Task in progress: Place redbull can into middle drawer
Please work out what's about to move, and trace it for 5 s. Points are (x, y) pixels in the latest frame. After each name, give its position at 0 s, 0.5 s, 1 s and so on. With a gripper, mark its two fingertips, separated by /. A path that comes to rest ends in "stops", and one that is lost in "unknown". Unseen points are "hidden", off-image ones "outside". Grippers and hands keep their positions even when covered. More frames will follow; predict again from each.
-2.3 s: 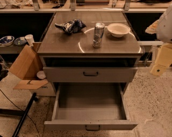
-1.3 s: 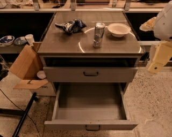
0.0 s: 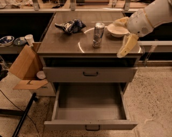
silver and blue Red Bull can: (99, 35) (99, 35) (97, 35) (95, 35) (95, 35) (94, 35) (93, 35) (92, 37) (92, 38) (96, 34) (101, 34)
robot gripper with yellow fingers: (119, 56)/(113, 23) (112, 56)/(108, 27) (106, 56)/(104, 30) (102, 55)/(101, 31) (98, 53)/(98, 30) (95, 51)/(95, 29) (91, 48)/(93, 30) (90, 45)/(92, 34) (90, 43)/(91, 36) (94, 40)/(95, 32) (98, 40)/(99, 31)

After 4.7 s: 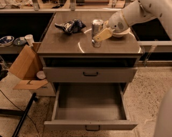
silver and blue Red Bull can: (97, 33) (103, 34) (105, 43) (105, 54) (103, 62) (100, 69) (99, 71) (99, 77) (98, 83) (98, 89) (98, 95)
robot gripper with yellow fingers: (95, 39)/(96, 31) (100, 41)/(101, 32) (103, 50)/(103, 40) (103, 61)/(103, 51) (101, 68)/(101, 59) (98, 75)/(98, 66) (98, 77)/(97, 68) (97, 82)/(97, 74) (97, 88)/(97, 80) (97, 94)/(96, 86) (96, 100)/(96, 93)

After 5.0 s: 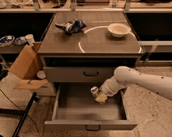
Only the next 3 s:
silver and blue Red Bull can: (98, 95) (99, 98) (100, 99) (100, 99) (101, 104) (103, 109) (103, 109)
robot gripper with yellow fingers: (96, 100)/(96, 93) (98, 103)/(98, 95) (98, 104)/(98, 97) (98, 104)/(98, 97) (99, 107)/(100, 94) (100, 110)/(102, 92) (102, 112)/(105, 91)

